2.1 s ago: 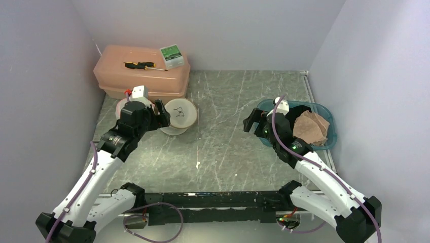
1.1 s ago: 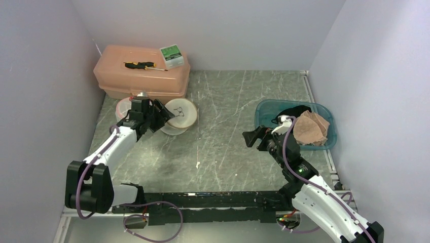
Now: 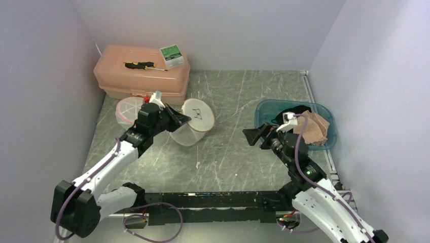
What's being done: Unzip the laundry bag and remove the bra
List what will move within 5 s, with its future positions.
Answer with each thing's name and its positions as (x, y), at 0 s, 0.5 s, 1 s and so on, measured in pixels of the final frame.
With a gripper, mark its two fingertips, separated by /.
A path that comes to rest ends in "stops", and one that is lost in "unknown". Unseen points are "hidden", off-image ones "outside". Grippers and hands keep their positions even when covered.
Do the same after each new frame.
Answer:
round white mesh laundry bag with bra logo: (193, 121) (216, 133) (216, 133) (215, 134) (215, 134) (215, 134) (214, 135) (218, 142) (220, 151) (220, 157) (219, 158)
robot's left gripper: (189, 118)/(189, 118) (213, 129)/(213, 129) (208, 134)/(208, 134) (197, 139)/(203, 135) (179, 135)/(193, 134) (173, 137)/(187, 137) (167, 136)/(183, 138) (180, 123)/(195, 125) (202, 130)/(209, 135) (200, 150)/(206, 152) (199, 155)/(205, 155)
robot's right gripper: (244, 129)/(259, 131) (257, 132)/(271, 135) (249, 140)/(262, 142) (240, 143)/(251, 145) (231, 140)/(239, 145) (226, 137)/(233, 142) (228, 136)/(228, 136) (233, 142)/(233, 142) (235, 145)/(235, 144) (234, 151)/(234, 151) (233, 152)/(233, 152)

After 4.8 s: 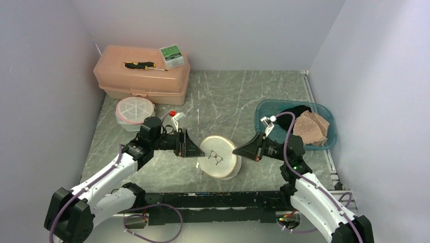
round white mesh laundry bag with bra logo: (220, 158) (219, 158) (217, 158) (214, 149) (221, 135) (219, 136) stops
robot's left gripper: (199, 152)/(205, 154) (199, 156)/(205, 155) (205, 157)/(207, 157) (206, 151)/(206, 151) (221, 125)/(221, 125) (211, 135)/(212, 135) (199, 142)/(206, 134) (200, 153)/(211, 149) (211, 152)/(218, 147) (213, 146)/(215, 145) (216, 142)/(216, 142)
robot's right gripper: (233, 151)/(233, 151) (233, 152)/(233, 152) (232, 152)/(232, 152) (235, 144)/(241, 137) (246, 125)/(261, 124) (240, 134)/(258, 134) (237, 145)/(252, 143) (235, 152)/(246, 149) (228, 157)/(238, 153) (227, 158)/(236, 154) (223, 152)/(233, 147)

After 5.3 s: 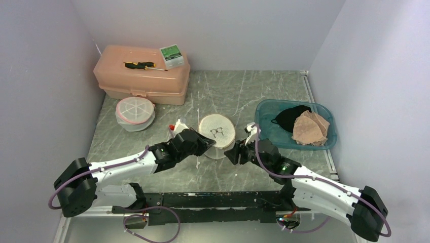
round white mesh laundry bag with bra logo: (216, 136) (216, 136) (216, 136) (216, 136) (216, 137) (214, 131) (223, 131) (224, 131) (224, 131) (223, 131) (220, 130)
robot's left gripper: (214, 141)/(214, 141) (213, 143)/(213, 142) (213, 142)/(214, 142) (213, 142)/(213, 142) (212, 144)/(213, 144) (210, 133)/(210, 133) (204, 129)/(213, 125) (206, 141)/(215, 133) (212, 145)/(218, 137) (216, 142)/(218, 140) (213, 136)/(213, 135)
robot's right gripper: (225, 152)/(233, 148) (222, 153)/(229, 149) (223, 152)/(224, 151) (225, 151)/(225, 151) (233, 148)/(234, 148) (232, 147)/(232, 147) (224, 151)/(225, 151) (226, 151)/(226, 151) (225, 151)/(225, 151) (225, 151)/(225, 151) (232, 148)/(232, 148)

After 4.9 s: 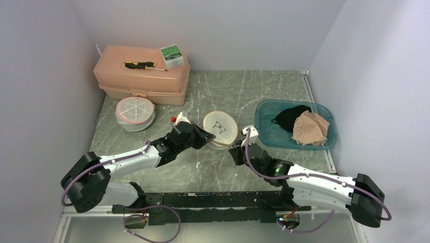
round white mesh laundry bag with bra logo: (220, 130) (218, 126) (223, 128) (229, 133) (229, 134) (229, 134) (229, 134) (225, 134) (224, 131) (218, 137) (216, 138)
robot's left gripper: (214, 136)/(214, 136) (211, 129)/(211, 129) (216, 119)/(217, 119) (211, 134)/(219, 128) (218, 150)/(225, 139) (218, 149)/(223, 141) (223, 143)/(224, 142) (217, 139)/(217, 139) (217, 125)/(217, 125) (206, 136)/(218, 132) (197, 150)/(209, 140)
robot's right gripper: (230, 149)/(231, 149) (232, 146)/(233, 146) (226, 146)/(226, 146) (229, 153)/(230, 153) (230, 153)/(230, 153) (230, 153)/(230, 153) (229, 154)/(230, 154) (239, 148)/(240, 148) (234, 150)/(234, 150) (231, 155)/(232, 155) (230, 156)/(230, 156)

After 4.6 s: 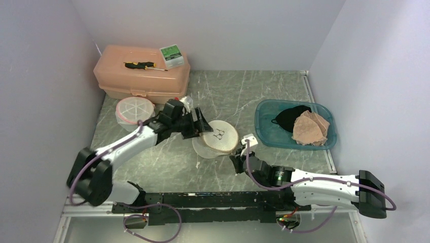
round white mesh laundry bag with bra logo: (216, 139) (216, 138) (217, 138) (217, 138) (218, 135) (227, 128) (225, 136) stops
robot's left gripper: (199, 135)/(212, 130) (202, 158)/(214, 147) (214, 150)/(221, 142) (217, 144)/(217, 144) (216, 140)/(216, 140) (222, 118)/(222, 118) (209, 137)/(217, 134) (206, 145)/(216, 139) (214, 153)/(223, 144) (222, 145)/(222, 144) (218, 141)/(218, 141)
robot's right gripper: (231, 156)/(231, 155) (229, 156)/(229, 156) (228, 156)/(228, 156) (228, 156)/(228, 155) (237, 149)/(237, 148) (234, 147)/(235, 146) (231, 159)/(231, 159) (231, 156)/(231, 156) (230, 156)/(231, 156) (230, 156)/(231, 156) (240, 149)/(241, 149)

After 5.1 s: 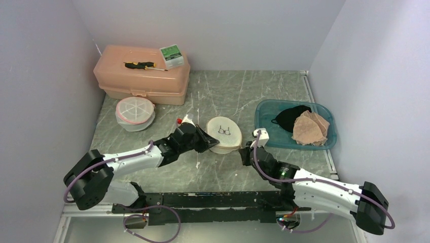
round white mesh laundry bag with bra logo: (224, 135) (224, 131) (209, 146) (210, 146) (210, 146) (211, 145) (212, 143) (213, 142) (221, 144) stops
robot's left gripper: (218, 141)/(218, 141) (220, 124)/(221, 124) (197, 146)/(209, 142) (193, 153)/(205, 143) (207, 155)/(218, 145) (216, 151)/(219, 147) (217, 147)/(217, 147) (213, 142)/(213, 142) (217, 128)/(218, 127) (206, 144)/(216, 138) (207, 145)/(217, 136)
robot's right gripper: (241, 149)/(241, 149) (230, 154)/(231, 153) (226, 159)/(227, 159) (224, 159)/(225, 159) (223, 159)/(223, 159) (223, 159)/(223, 159) (227, 155)/(227, 155) (232, 148)/(232, 148) (233, 143)/(233, 143) (228, 155)/(229, 155) (227, 154)/(227, 154)

